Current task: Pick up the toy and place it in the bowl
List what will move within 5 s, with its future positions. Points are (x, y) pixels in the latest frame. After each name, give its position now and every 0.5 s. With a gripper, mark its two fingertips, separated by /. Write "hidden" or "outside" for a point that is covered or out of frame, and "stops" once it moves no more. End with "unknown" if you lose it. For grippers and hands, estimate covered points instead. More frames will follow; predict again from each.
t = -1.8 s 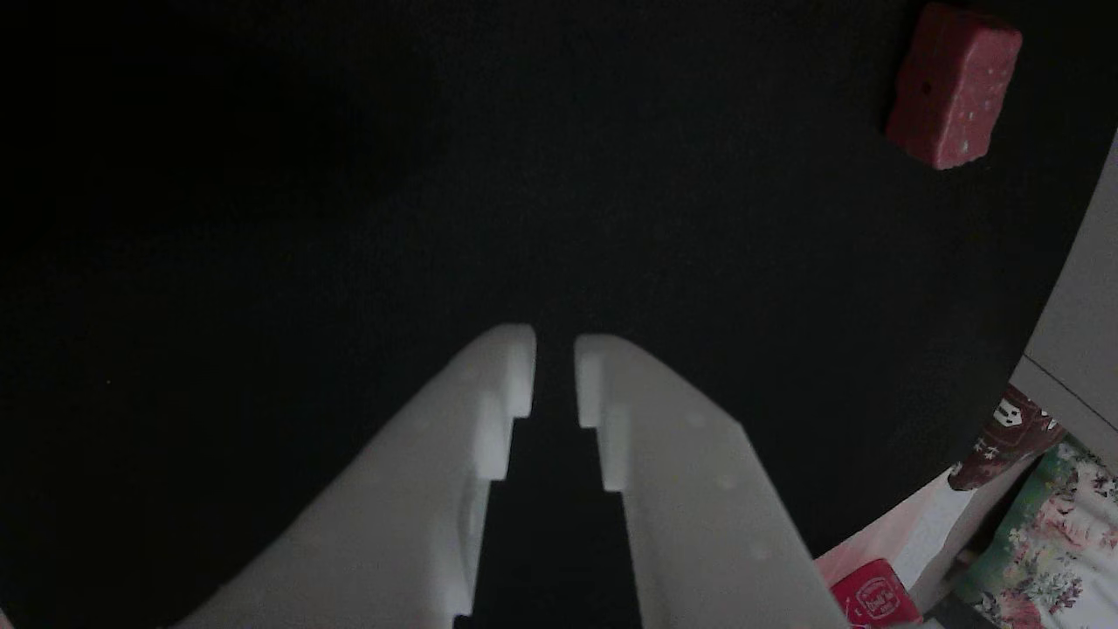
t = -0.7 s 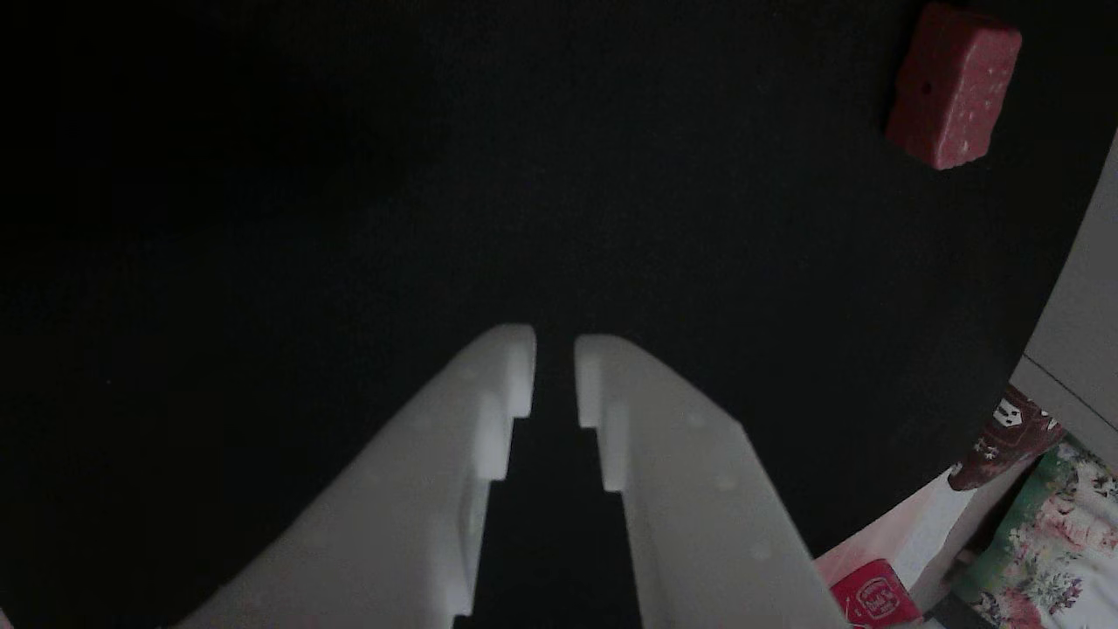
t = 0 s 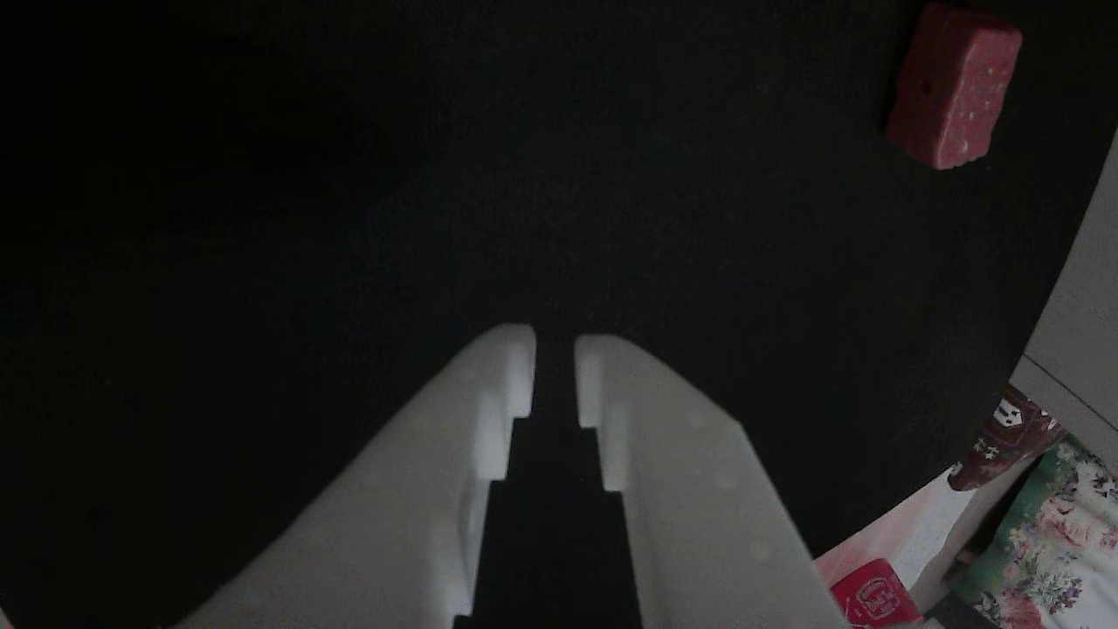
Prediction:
red meat cube toy: (954, 86) (954, 86) (954, 86) (949, 83) (892, 61) (723, 24) (653, 74) (599, 184) (586, 211) (592, 218) (657, 283)
white gripper: (521, 328)/(589, 339) (521, 328)/(589, 339) (521, 328)/(589, 339) (521, 328)/(589, 339) (521, 328)/(589, 339) (521, 328)/(589, 339) (521, 328)/(589, 339) (522, 328)/(590, 337) (522, 328)/(590, 337) (522, 328)/(775, 336) (522, 328)/(890, 347)

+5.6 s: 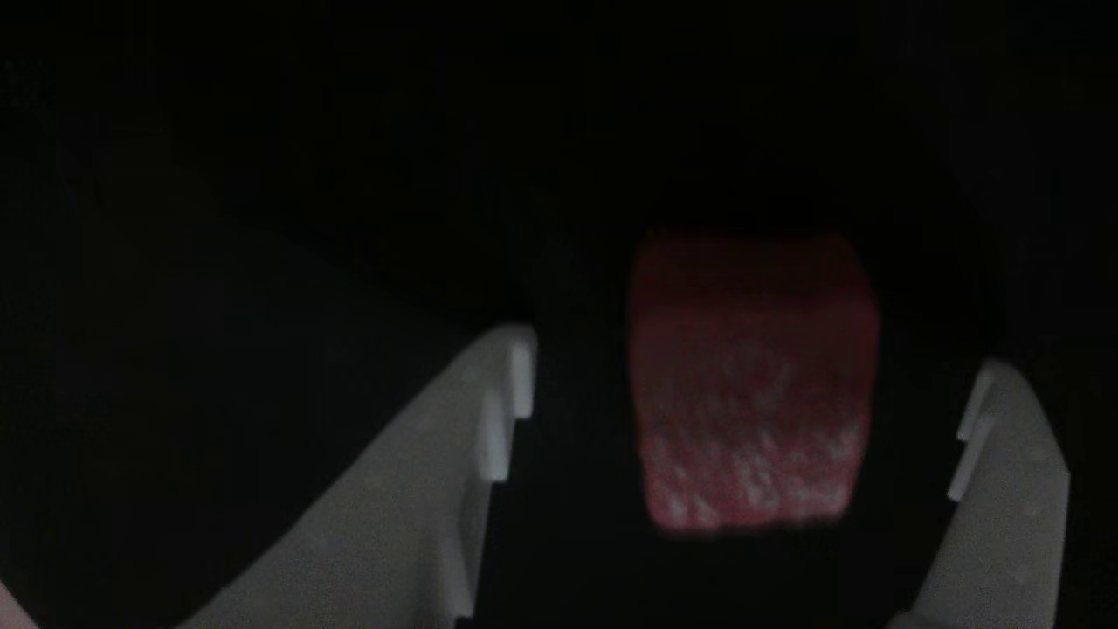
red meat cube toy: (753, 379) (755, 400) (667, 397) (645, 397) (645, 397) (652, 364) (637, 199) hidden hidden hidden hidden
white gripper: (522, 328)/(992, 363) (522, 328)/(982, 362) (515, 326)/(819, 341) (514, 325)/(779, 334) (514, 325)/(779, 334) (517, 326)/(807, 335) (521, 327)/(868, 341) (524, 327)/(658, 337) (523, 328)/(592, 338) stops

